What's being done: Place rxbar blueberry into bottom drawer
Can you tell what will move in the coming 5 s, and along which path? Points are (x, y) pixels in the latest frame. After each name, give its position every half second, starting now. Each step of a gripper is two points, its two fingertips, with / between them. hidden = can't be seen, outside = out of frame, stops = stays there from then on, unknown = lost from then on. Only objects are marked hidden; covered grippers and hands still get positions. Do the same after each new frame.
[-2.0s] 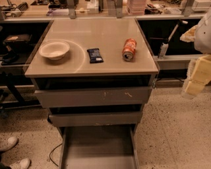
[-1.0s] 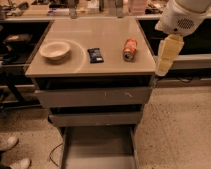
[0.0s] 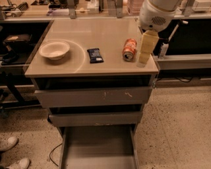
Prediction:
robot gripper with yellow fingers: (141, 66)/(139, 59) (127, 57)/(125, 51) (116, 49)/(115, 43) (114, 50)/(113, 44) (112, 52)/(111, 45) (109, 54)/(109, 46) (105, 55)/(105, 48) (98, 59)/(98, 51) (97, 62)/(96, 53) (96, 64)/(96, 55) (98, 65)/(97, 56)

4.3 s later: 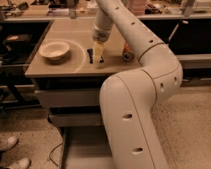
dark blue snack bar: (95, 55) (95, 55) (95, 55) (95, 56) (95, 56) (94, 57) (95, 59) (95, 59) (95, 58) (97, 57) (100, 50)
robot gripper with yellow fingers: (96, 64)/(96, 55) (97, 65)/(97, 56) (99, 66)/(98, 57) (100, 67)/(99, 57) (100, 66)/(99, 58) (99, 65)/(99, 59) (99, 64)/(99, 61) (99, 64)/(99, 61) (99, 63)/(98, 60) (100, 62)/(99, 59) (103, 56)/(102, 53)

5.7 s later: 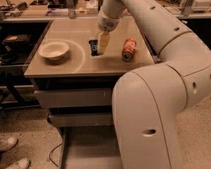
dark blue snack bar: (96, 48) (98, 52) (96, 59) (97, 71) (99, 75) (104, 87) (108, 101) (106, 108) (103, 128) (100, 141) (100, 139)
robot gripper with yellow fingers: (100, 54)/(100, 51) (101, 59)/(101, 56) (100, 66)/(99, 63) (100, 78)/(100, 75) (102, 82)/(102, 79) (106, 97)/(106, 93) (110, 111)/(109, 108) (108, 118)/(107, 115) (103, 137)/(102, 134) (99, 150)/(98, 147) (99, 148)/(98, 145)

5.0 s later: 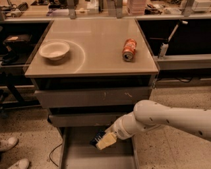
dark blue snack bar: (100, 139) (98, 143) (97, 146) (95, 152) (94, 153) (92, 158) (90, 162) (90, 159) (91, 156) stops
robot gripper with yellow fingers: (99, 148)/(98, 145) (95, 150)/(95, 147) (94, 153)/(94, 150) (93, 157)/(92, 155) (91, 159)/(91, 156) (90, 163)/(89, 160) (87, 167)/(87, 164) (88, 163)/(87, 161) (88, 159)/(88, 157) stops

